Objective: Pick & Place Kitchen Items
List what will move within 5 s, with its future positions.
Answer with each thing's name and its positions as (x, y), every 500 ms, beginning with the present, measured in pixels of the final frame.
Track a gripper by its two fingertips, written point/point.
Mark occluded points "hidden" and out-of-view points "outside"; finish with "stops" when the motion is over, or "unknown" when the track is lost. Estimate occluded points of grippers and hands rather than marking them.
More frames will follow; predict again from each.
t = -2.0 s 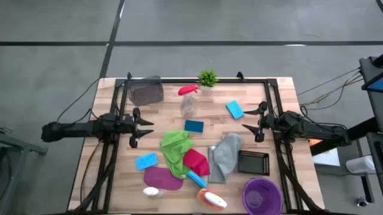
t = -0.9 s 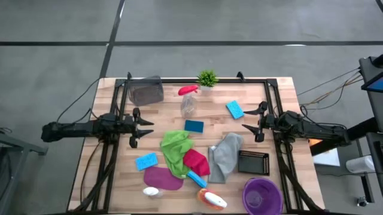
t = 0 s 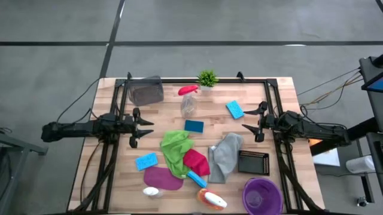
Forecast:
robot's left gripper: (154, 125)/(154, 131) (154, 125)/(154, 131) (154, 125)/(154, 131) (154, 124)/(153, 130) (152, 120)/(152, 126) (153, 119)/(153, 125) (152, 117)/(153, 124) (151, 111)/(154, 124) (150, 108)/(153, 120) stops
robot's right gripper: (242, 124)/(243, 113) (242, 124)/(243, 113) (242, 124)/(243, 113) (242, 124)/(243, 113) (242, 123)/(243, 112) (243, 122)/(244, 111) (237, 122)/(239, 112) (228, 128)/(229, 118) (229, 139)/(228, 130) (234, 143)/(234, 134) (233, 145)/(233, 138)

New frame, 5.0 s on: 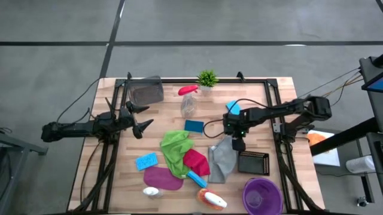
gray cloth: (224, 157) (222, 158) (223, 141) (231, 137) (260, 154) (272, 155) (271, 173) (266, 192) (262, 195) (260, 195) (258, 195)
robot's right gripper: (233, 145)/(233, 138) (232, 143)/(232, 143) (231, 131)/(231, 131) (243, 133)/(243, 133) (274, 144)/(274, 144) (281, 145)/(281, 145) (283, 162)/(282, 162) (277, 186)/(277, 186) (270, 189)/(270, 189) (268, 194)/(268, 194) (260, 192)/(260, 192)

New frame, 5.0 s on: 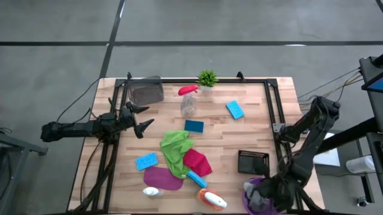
green cloth: (177, 152) (177, 152) (177, 152) (177, 152) (177, 152) (177, 152) (177, 152) (177, 152) (177, 152) (179, 146) (181, 139)
red cloth: (196, 162) (196, 162) (196, 162) (196, 162) (196, 162) (196, 162) (196, 162) (196, 162) (196, 162) (197, 157) (197, 150)
blue sponge: (196, 179) (196, 179) (196, 179) (196, 179) (196, 179) (196, 179) (196, 179) (196, 179) (196, 179) (194, 173) (192, 166)
flat purple tray: (163, 179) (163, 179) (163, 179) (163, 179) (163, 179) (163, 179) (163, 179) (163, 179) (163, 179) (164, 175) (164, 171)
robot's left gripper: (149, 108)/(154, 120) (149, 108)/(154, 120) (149, 108)/(154, 120) (150, 108)/(154, 121) (155, 113)/(158, 124) (166, 121)/(171, 132) (167, 125)/(172, 136) (164, 127)/(169, 138) (165, 132)/(166, 136) (167, 130)/(167, 130) (175, 121)/(175, 121)
robot's right gripper: (260, 192)/(260, 192) (261, 199)/(257, 189) (257, 192)/(254, 178) (254, 179)/(250, 165) (253, 157)/(251, 143) (253, 157)/(250, 144) (252, 159)/(249, 145) (251, 159)/(249, 146) (251, 160)/(248, 146) (250, 161)/(248, 148) (247, 159)/(245, 145)

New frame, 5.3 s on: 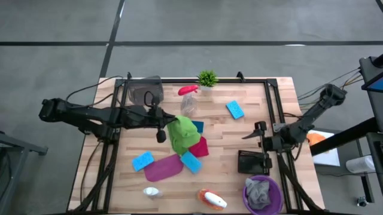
green cloth: (183, 134) (182, 122) (183, 120) (202, 123) (221, 118) (220, 115) (221, 119) (218, 121) (218, 122) (216, 133) (216, 134)
red cloth: (197, 146) (199, 137) stops
blue sponge: (191, 162) (185, 135) stops
robot's left gripper: (178, 117)/(178, 117) (179, 107)/(179, 107) (181, 103)/(181, 103) (203, 107)/(203, 107) (223, 101)/(223, 101) (223, 101)/(223, 101) (223, 102)/(223, 102) (222, 100)/(222, 100) (222, 101)/(222, 101) (222, 114)/(222, 114) (222, 116)/(222, 116)
robot's right gripper: (244, 153)/(242, 139) (238, 151)/(236, 138) (237, 149)/(235, 135) (232, 139)/(231, 126) (222, 137)/(222, 124) (221, 122)/(225, 110) (220, 124)/(225, 113) (229, 127)/(236, 116) (235, 122)/(243, 111) (239, 127)/(243, 115) (235, 135)/(235, 122)

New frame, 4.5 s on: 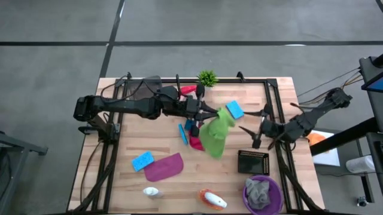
green cloth: (216, 133) (216, 134) (215, 135) (217, 133) (218, 131) (217, 132) (236, 144) (257, 160) (263, 175) (260, 185) (258, 187)
robot's left gripper: (222, 114)/(222, 114) (222, 116)/(222, 116) (223, 115)/(223, 115) (227, 111)/(227, 111) (227, 113)/(227, 113) (207, 113)/(206, 119) (183, 113)/(182, 121) (178, 114)/(178, 121) stops
robot's right gripper: (239, 127)/(243, 115) (235, 135)/(235, 122) (225, 139)/(224, 126) (217, 140)/(215, 127) (215, 131)/(215, 129) (219, 134)/(219, 133) (243, 143)/(243, 143) (266, 159)/(266, 159) (269, 179)/(268, 179) (268, 190)/(268, 190) (266, 194)/(266, 194)

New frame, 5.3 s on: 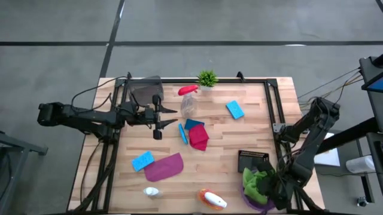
robot's right gripper: (264, 190)/(264, 190) (265, 199)/(261, 188) (273, 198)/(268, 184) (265, 189)/(264, 188) (258, 196)/(258, 196) (255, 195)/(255, 195) (256, 196)/(256, 196) (255, 192)/(255, 192) (255, 193)/(255, 193) (245, 182)/(244, 180) (234, 176)/(229, 161)

